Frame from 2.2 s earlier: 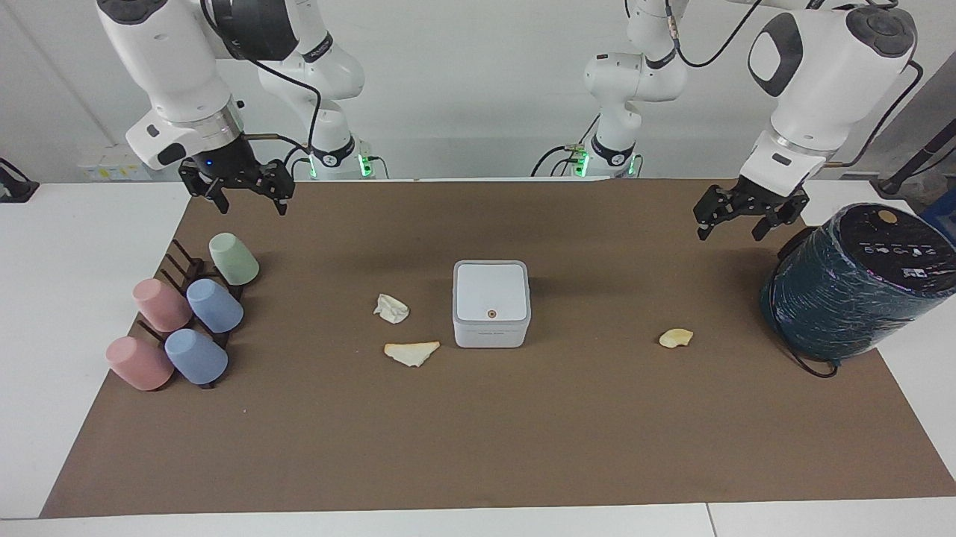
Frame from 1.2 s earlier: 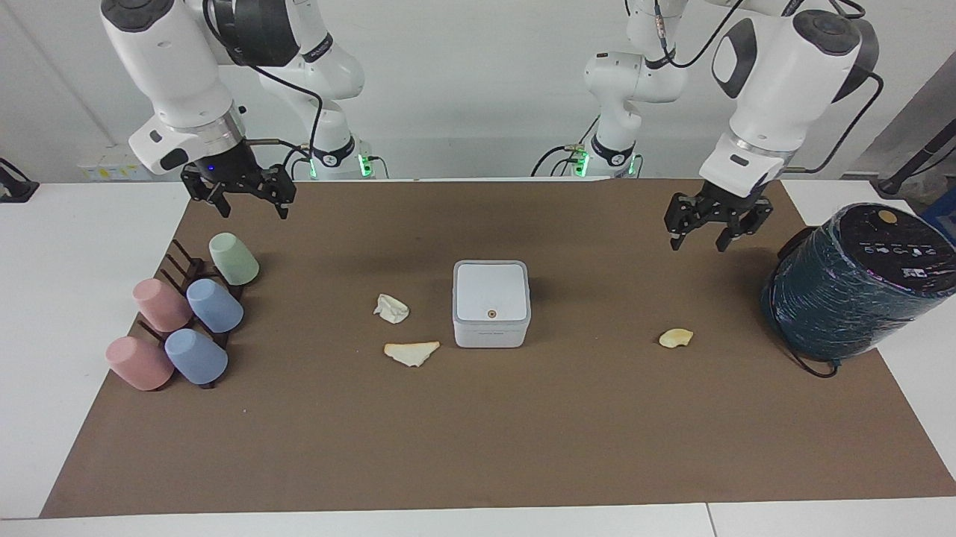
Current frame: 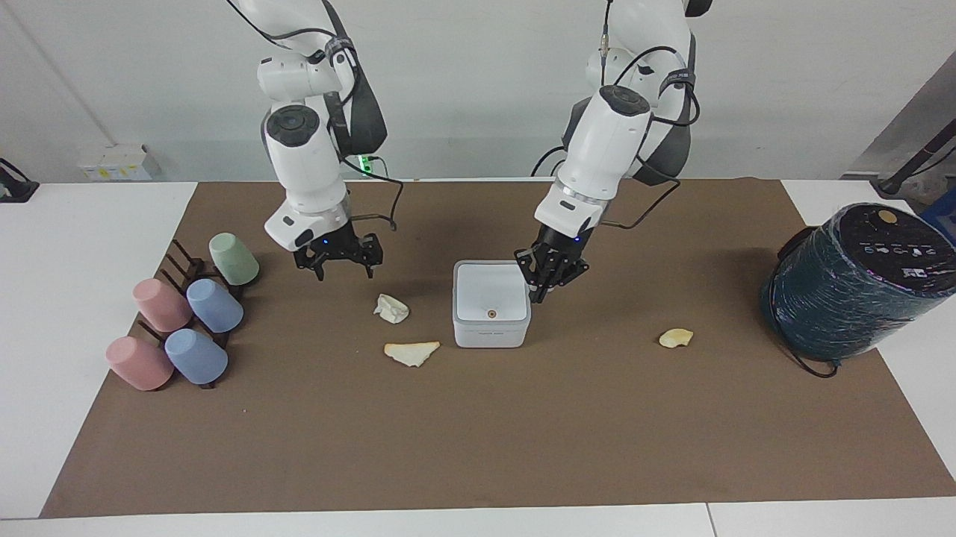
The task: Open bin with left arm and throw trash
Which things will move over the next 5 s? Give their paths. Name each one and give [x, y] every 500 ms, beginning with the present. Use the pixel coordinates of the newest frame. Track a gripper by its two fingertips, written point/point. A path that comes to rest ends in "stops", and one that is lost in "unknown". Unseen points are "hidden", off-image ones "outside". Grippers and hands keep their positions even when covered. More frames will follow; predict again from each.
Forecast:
crumpled white tissue: [391, 309] [391, 309] [389, 310] [384, 313] [391, 317] [429, 312] [479, 299] [476, 309] stops
small yellowish food scrap: [675, 337] [675, 337] [675, 337] [675, 337] [675, 337] [675, 337] [675, 337] [675, 337] [675, 334] [675, 328] [662, 322]
robot's left gripper: [532, 300]/[536, 301] [500, 296]/[505, 296] [485, 300]/[490, 300] [485, 299]/[490, 300] [558, 288]/[566, 287] [636, 302]/[660, 301] [679, 316]/[723, 313] [661, 324]/[703, 323] [653, 339]/[691, 339] [658, 339]/[666, 339] [669, 332]/[675, 332]
robot's right gripper: [324, 278]/[369, 276] [342, 302]/[384, 299] [359, 306]/[396, 302] [374, 309]/[379, 308] [381, 314]/[382, 313] [425, 305]/[426, 305] [478, 292]/[480, 292] [465, 285]/[493, 283] [376, 325]/[421, 321] [369, 333]/[405, 342] [376, 335]/[396, 362]

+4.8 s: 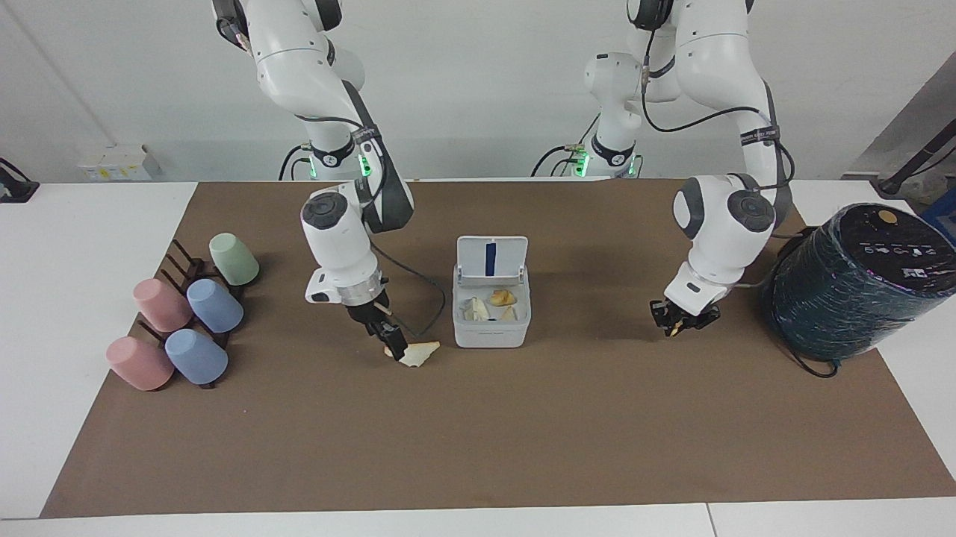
triangular bread piece: [411, 354] [414, 354] [414, 354] [411, 356] [421, 347] [462, 313] [486, 306] stops
small yellowish food scrap: [674, 325] [630, 313] [526, 297] [485, 302] stops
robot's left gripper: [666, 334]/[672, 335] [620, 322]/[626, 322] [523, 307]/[528, 307] [479, 295]/[500, 297] [497, 291]/[542, 293] [626, 285]/[672, 280] [773, 251]/[827, 249] [758, 250]/[813, 251] [742, 258]/[797, 260] [738, 256]/[791, 258] [735, 250]/[787, 251]
robot's right gripper: [374, 334]/[399, 357] [378, 339]/[390, 368] [389, 349]/[393, 367] [391, 365]/[392, 370] [390, 366]/[390, 370] [438, 326]/[439, 330] [466, 299]/[470, 309] [443, 287]/[461, 317] [365, 280]/[403, 301] [302, 268]/[351, 281] [295, 246]/[344, 259]

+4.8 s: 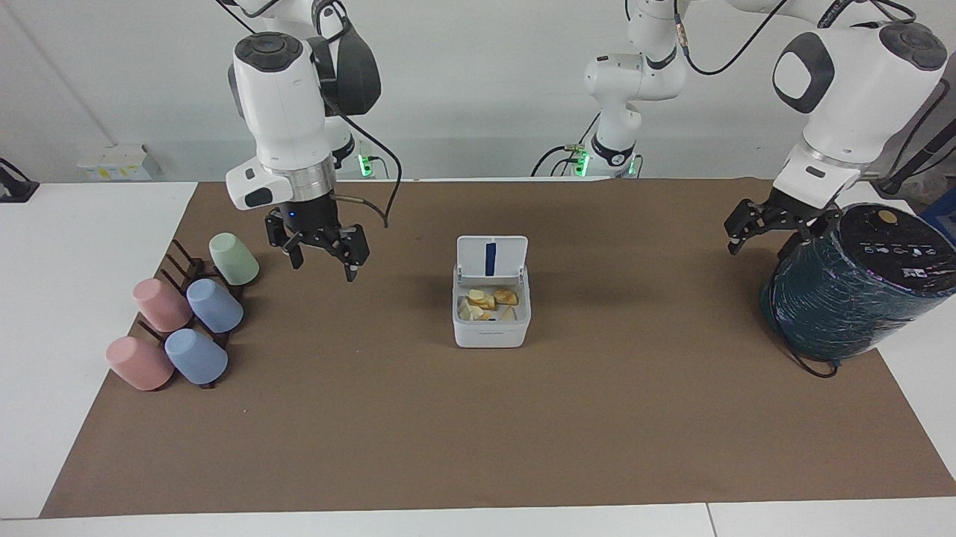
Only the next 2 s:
robot's right gripper: [300, 266]/[349, 278] [282, 223]/[333, 235] [249, 221]/[301, 230] [235, 218]/[287, 228] [220, 220]/[274, 226]

